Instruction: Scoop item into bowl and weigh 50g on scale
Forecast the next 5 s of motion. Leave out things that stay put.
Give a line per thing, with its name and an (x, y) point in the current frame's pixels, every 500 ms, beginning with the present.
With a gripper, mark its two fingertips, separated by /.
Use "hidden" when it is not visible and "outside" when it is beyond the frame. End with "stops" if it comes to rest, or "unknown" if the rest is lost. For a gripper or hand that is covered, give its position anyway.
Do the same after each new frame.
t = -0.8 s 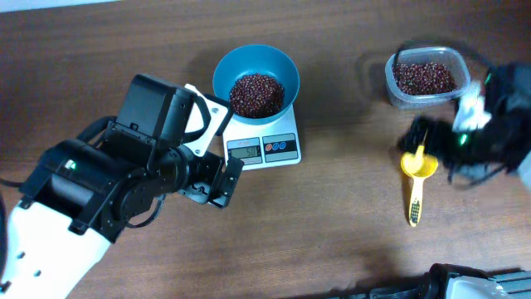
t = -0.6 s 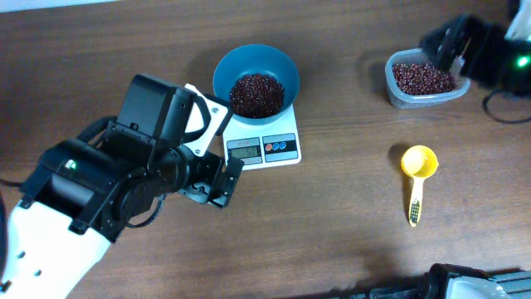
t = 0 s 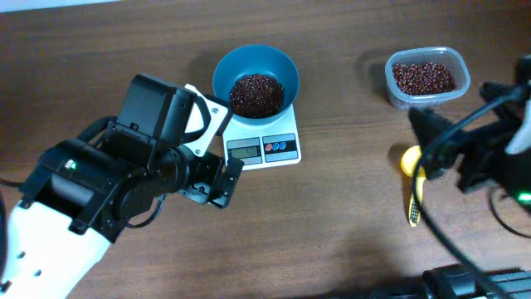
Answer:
robot's left gripper: (186, 149)/(238, 173) (187, 149)/(238, 173) (187, 149)/(238, 173) (187, 149)/(238, 173) (187, 149)/(238, 173) (187, 149)/(238, 173) (183, 164)/(234, 188) (154, 172)/(209, 194) (102, 176)/(163, 179) (105, 173)/(165, 176) (100, 170)/(160, 170)
robot's right gripper: (412, 113)/(480, 90) (389, 138)/(446, 123) (384, 145)/(439, 132) (375, 149)/(427, 139) (375, 143)/(428, 131) stops

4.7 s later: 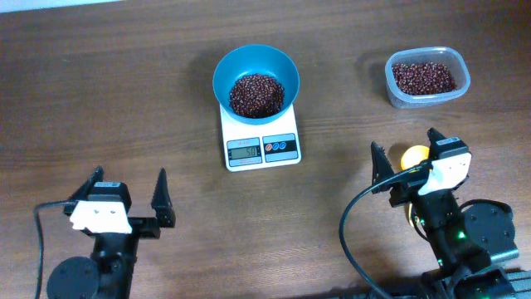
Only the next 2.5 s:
robot's left gripper: (103, 168)/(162, 170) (91, 171)/(151, 169) stops

